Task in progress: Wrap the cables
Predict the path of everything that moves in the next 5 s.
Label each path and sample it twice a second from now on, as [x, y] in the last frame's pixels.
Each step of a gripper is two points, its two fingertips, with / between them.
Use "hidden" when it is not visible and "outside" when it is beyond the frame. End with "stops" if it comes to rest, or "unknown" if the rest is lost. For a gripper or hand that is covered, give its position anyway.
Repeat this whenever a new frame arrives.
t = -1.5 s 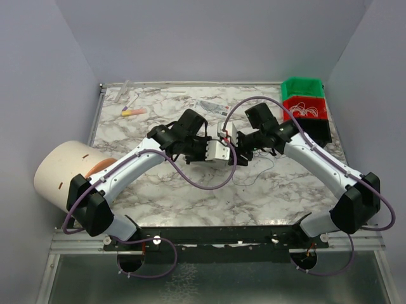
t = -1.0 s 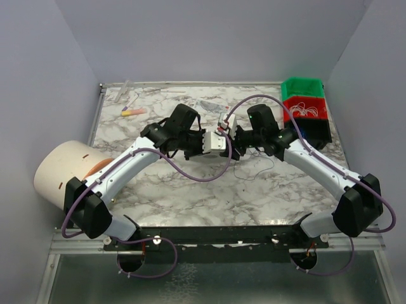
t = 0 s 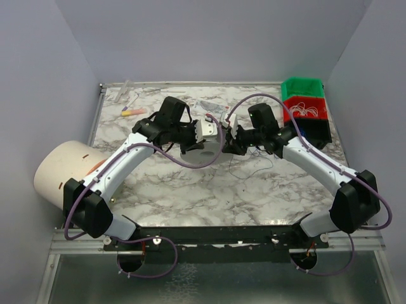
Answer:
white plastic spool: [205, 151] [206, 151] [207, 151] [209, 157] [210, 163] [212, 161] [212, 157] [211, 155] [207, 154] [203, 154] [203, 153]
thin blue cable: [256, 160] [261, 159] [265, 157] [265, 157] [265, 159] [265, 159] [264, 159] [261, 158] [254, 157] [249, 156] [248, 156]
robot's left gripper: [205, 148]/[205, 148] [205, 150]/[205, 150] [205, 152]/[205, 152] [206, 159]/[206, 159] [205, 161]/[205, 163] [202, 141]/[203, 159] [195, 130]/[200, 152] [185, 130]/[194, 151] [187, 135]/[197, 154] [189, 130]/[202, 141] [189, 128]/[201, 137]
robot's right gripper: [223, 149]/[223, 148] [222, 158]/[224, 146] [234, 157]/[236, 135] [231, 141]/[241, 124] [229, 156]/[234, 140] [228, 163]/[231, 147] [227, 162]/[230, 146] [226, 168]/[225, 152] [219, 176]/[216, 160] [214, 178]/[211, 162] [212, 174]/[211, 157]

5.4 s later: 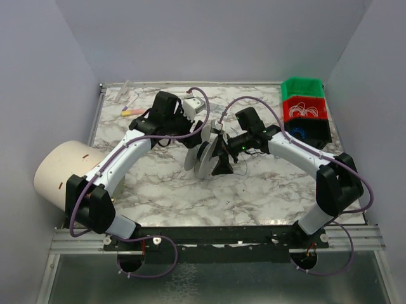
white plastic spool: [202, 152] [201, 152] [200, 152] [200, 152] [199, 152] [206, 118] [207, 99] [204, 94] [200, 88] [201, 114] [204, 133]
thin blue cable: [247, 155] [247, 155] [246, 154] [246, 154] [246, 154] [237, 145] [233, 139] [232, 135] [232, 132] [261, 138] [272, 138]
robot's left gripper: [191, 131]/[202, 142] [191, 137]/[200, 146] [192, 139]/[199, 146] [194, 141]/[196, 143] [194, 142]/[194, 142] [196, 112]/[196, 112] [202, 88]/[202, 88] [198, 86]/[198, 86] [184, 81]/[184, 81] [188, 110]/[188, 110] [194, 125]/[194, 125]
robot's right gripper: [212, 174]/[212, 157] [212, 173]/[212, 156] [212, 173]/[212, 156] [212, 173]/[212, 156] [213, 173]/[213, 156] [221, 167]/[223, 146] [225, 147]/[235, 126] [220, 165]/[225, 145] [225, 147]/[227, 144] [246, 122]/[246, 122] [247, 106]/[247, 106]

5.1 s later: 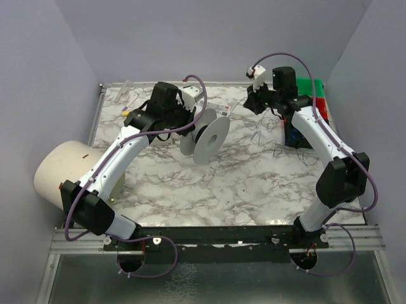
white plastic spool: [205, 136] [204, 128] [204, 122] [203, 118] [200, 111] [199, 106] [201, 109] [206, 121] [206, 129] [202, 132] [198, 129]
thin blue cable: [273, 137] [262, 148] [253, 157] [250, 160] [248, 161] [253, 158] [264, 154] [273, 153] [265, 145] [252, 138] [246, 150]
robot's left gripper: [194, 127]/[194, 127] [189, 123]/[189, 123] [195, 114]/[195, 114] [193, 109]/[193, 109] [185, 102]/[185, 102] [184, 97]/[184, 97] [185, 101]/[185, 101] [191, 109]/[191, 109] [197, 123]/[197, 123] [191, 120]/[191, 120] [190, 119]/[190, 119]
robot's right gripper: [244, 105]/[244, 105] [213, 125]/[213, 125] [202, 141]/[202, 141] [202, 149]/[202, 149] [206, 148]/[206, 148] [222, 140]/[222, 140] [239, 121]/[239, 121] [251, 107]/[251, 107] [255, 97]/[255, 97] [240, 104]/[240, 104] [225, 124]/[225, 124]

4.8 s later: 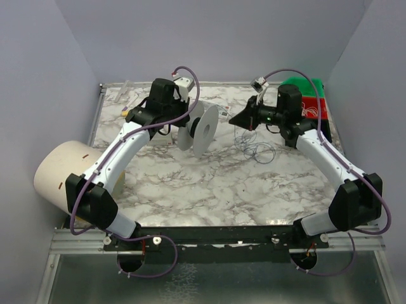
white plastic spool: [198, 129] [197, 130] [196, 124] [195, 117] [198, 109] [202, 104] [201, 106] [200, 107] stops
thin blue cable: [252, 144] [233, 161] [230, 167] [228, 172] [230, 171] [239, 166] [240, 157] [235, 153] [235, 154] stops
robot's left gripper: [189, 118]/[189, 118] [188, 119]/[188, 119] [188, 114]/[188, 114] [182, 107]/[182, 107] [184, 100]/[184, 100] [186, 96]/[186, 96] [185, 97]/[185, 97] stops
robot's right gripper: [229, 121]/[229, 121] [209, 134]/[209, 134] [198, 150]/[198, 150] [199, 159]/[199, 159] [211, 139]/[211, 139] [229, 119]/[229, 119] [246, 104]/[246, 104] [232, 122]/[237, 116] [222, 150]/[227, 134] [209, 152]/[214, 136] [218, 135]/[218, 135]

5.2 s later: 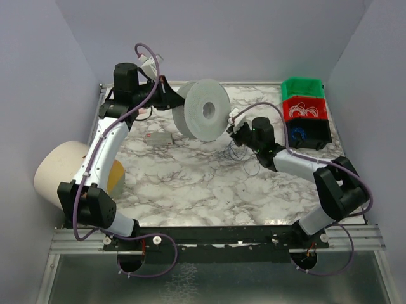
white plastic spool: [201, 110] [200, 120] [201, 124] [204, 122] [206, 118] [204, 117] [210, 113] [213, 117] [204, 107] [202, 100] [207, 101]
thin blue cable: [239, 155] [245, 147] [245, 145] [241, 147] [240, 148] [233, 149] [230, 154] [227, 167] [225, 166] [229, 155] [241, 138]
robot's left gripper: [186, 100]/[186, 100] [184, 111]/[184, 111] [189, 112]/[189, 112] [192, 115]/[192, 115] [191, 114]/[191, 114] [191, 115]/[191, 115] [199, 108]/[199, 108] [202, 106]/[202, 106] [191, 99]/[191, 99] [185, 90]/[185, 90] [195, 98]/[195, 98]
robot's right gripper: [228, 129]/[228, 129] [235, 111]/[235, 111] [225, 127]/[225, 127] [234, 110]/[234, 110] [222, 113]/[222, 113] [206, 116]/[206, 116] [205, 129]/[205, 129] [204, 147]/[204, 147] [210, 148]/[210, 148] [229, 131]/[229, 131] [251, 113]/[251, 113]

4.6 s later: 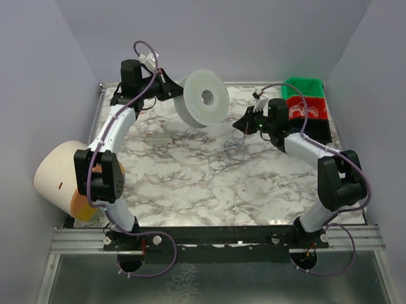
white plastic spool: [202, 99] [208, 102] [213, 101] [211, 83] [206, 67] [209, 68] [208, 65] [205, 60] [202, 61] [186, 54] [132, 37]
thin blue cable: [230, 152] [243, 134] [254, 120] [253, 121] [224, 139] [211, 146] [208, 146] [207, 144] [207, 145] [213, 136] [232, 100]
robot's left gripper: [186, 90]/[186, 90] [200, 104]/[200, 104] [196, 109]/[196, 109] [196, 104]/[196, 104] [189, 76]/[189, 76] [190, 75]/[190, 75] [188, 72]/[188, 72] [184, 68]/[184, 68] [183, 70]/[183, 70] [177, 65]/[177, 65] [118, 53]/[118, 53]
robot's right gripper: [235, 124]/[235, 124] [258, 106]/[258, 106] [287, 83]/[287, 83] [279, 94]/[279, 94] [265, 115]/[272, 113] [233, 142]/[236, 132] [222, 145]/[225, 136] [222, 144]/[227, 136] [219, 143]/[224, 138] [221, 144]/[221, 144] [273, 99]/[273, 99]

